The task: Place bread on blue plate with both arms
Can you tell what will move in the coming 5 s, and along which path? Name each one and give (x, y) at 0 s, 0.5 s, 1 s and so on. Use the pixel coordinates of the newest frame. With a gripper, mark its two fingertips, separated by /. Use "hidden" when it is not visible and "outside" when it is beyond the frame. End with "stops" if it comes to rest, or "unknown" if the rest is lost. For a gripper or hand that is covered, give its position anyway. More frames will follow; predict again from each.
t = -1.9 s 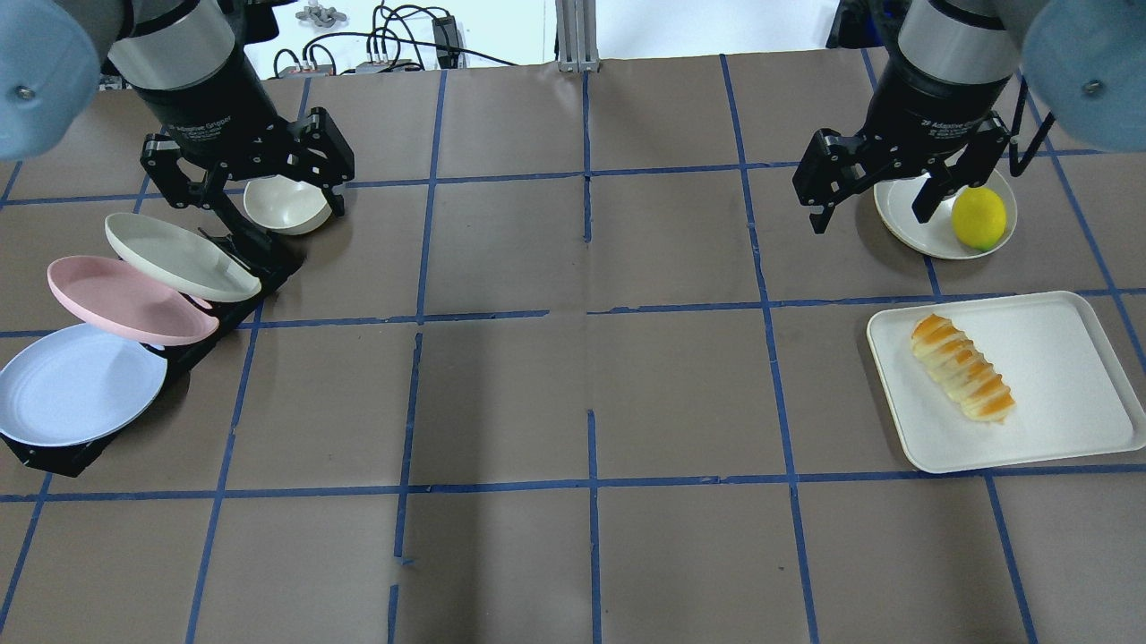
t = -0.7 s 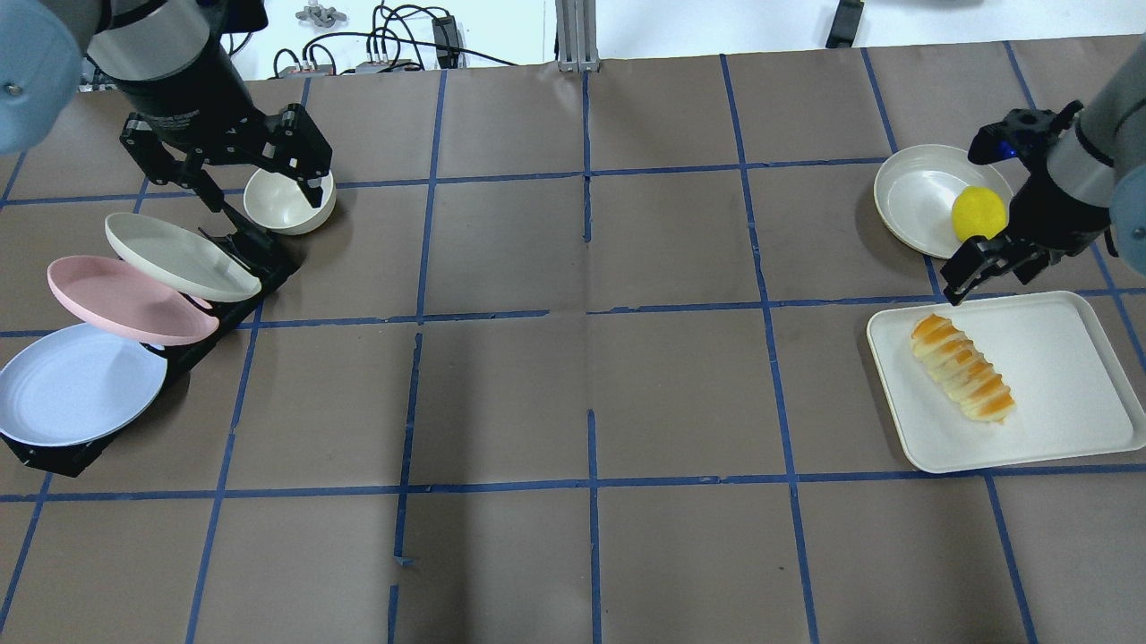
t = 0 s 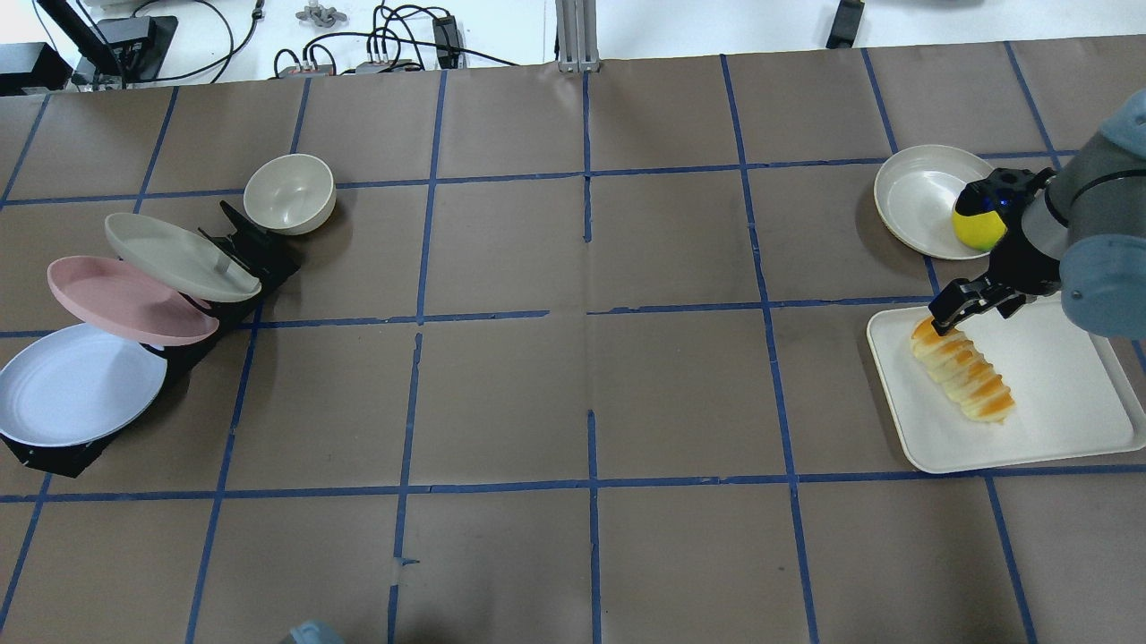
bread roll: (962, 368) (962, 368) (962, 368) (962, 368) (963, 368) (983, 332) (999, 277) (977, 235) (911, 248) (884, 258) (882, 261)
blue plate: (79, 385) (79, 385) (79, 385) (79, 385) (79, 385) (73, 385) (38, 381) (8, 369) (67, 348) (232, 289) (378, 281)
robot's left gripper: outside outside outside (2, 343)/(26, 354) (36, 361)/(52, 369) (35, 365)/(39, 366) outside outside outside (162, 260)/(166, 260) (307, 259)/(311, 258)
robot's right gripper: (940, 327)/(1000, 311) (939, 334)/(994, 321) (926, 357)/(980, 343) (930, 357)/(975, 343) (945, 355)/(953, 353) (961, 332)/(966, 330) (986, 261)/(992, 260) (966, 202)/(973, 201) (887, 220)/(895, 219) (870, 232)/(878, 232) (870, 235)/(878, 235)

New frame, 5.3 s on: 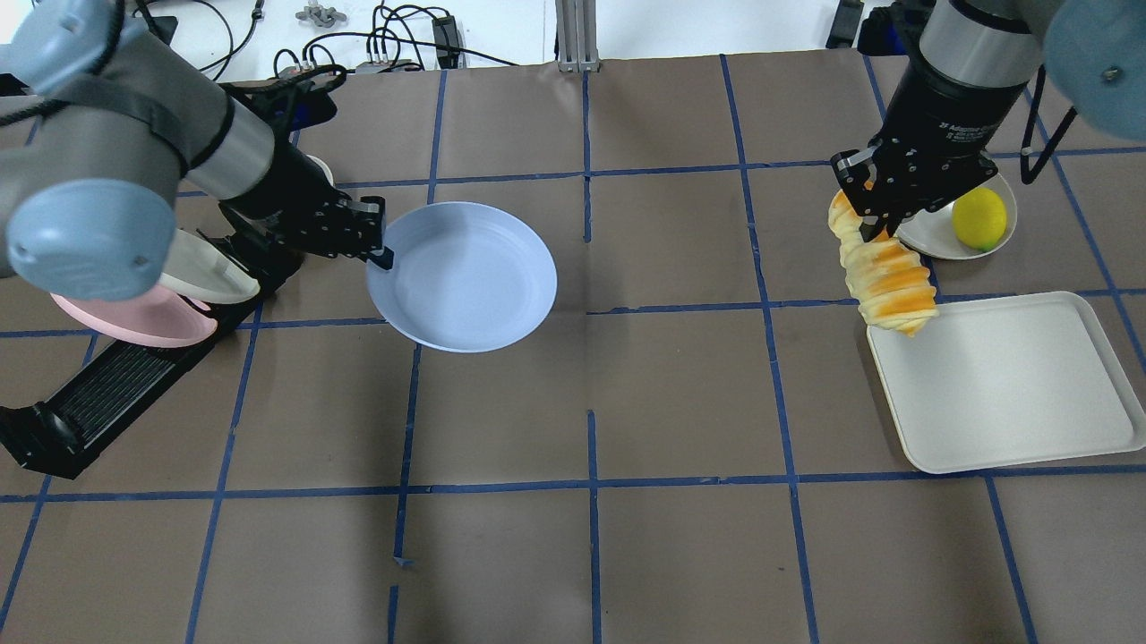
bread roll: (881, 263) (881, 265) (820, 277) (748, 290) (677, 304) (625, 326) (586, 338) (583, 323) stops
blue plate: (462, 277) (553, 287) (570, 300) (574, 315) (578, 329) stops
robot's left gripper: (384, 263)/(388, 263) (481, 283)/(485, 281) (515, 298)/(528, 295) (445, 285)/(507, 282) (311, 239)/(386, 245) (249, 205)/(335, 211) (236, 199)/(324, 203) (229, 199)/(318, 203) (236, 210)/(327, 205) (263, 220)/(354, 199) (269, 215)/(360, 188)
robot's right gripper: (868, 237)/(875, 237) (868, 239)/(875, 239) (857, 229)/(865, 228) (770, 227)/(777, 227) (671, 270)/(678, 269) (611, 303)/(617, 302) (572, 314)/(578, 313) (568, 299)/(575, 298) (543, 293)/(596, 286) (577, 249)/(647, 243) (669, 194)/(746, 182)

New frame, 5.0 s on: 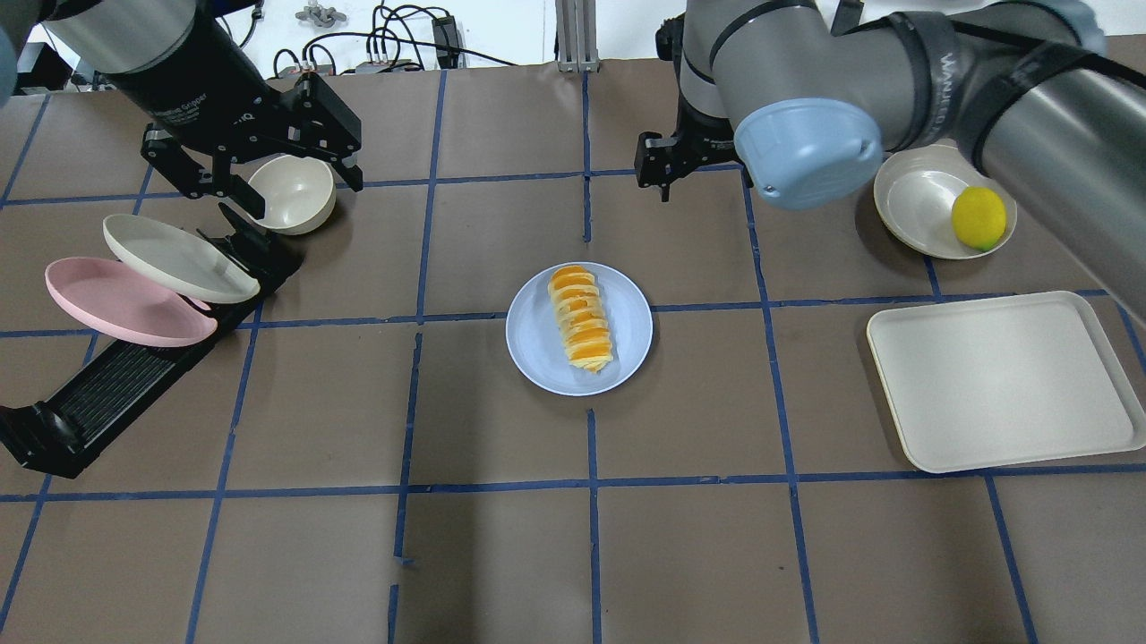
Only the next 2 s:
robot's right gripper: (669, 194)/(746, 182) (793, 178)/(887, 172) (799, 173)/(896, 172) (778, 179)/(873, 181) (778, 181)/(873, 183)

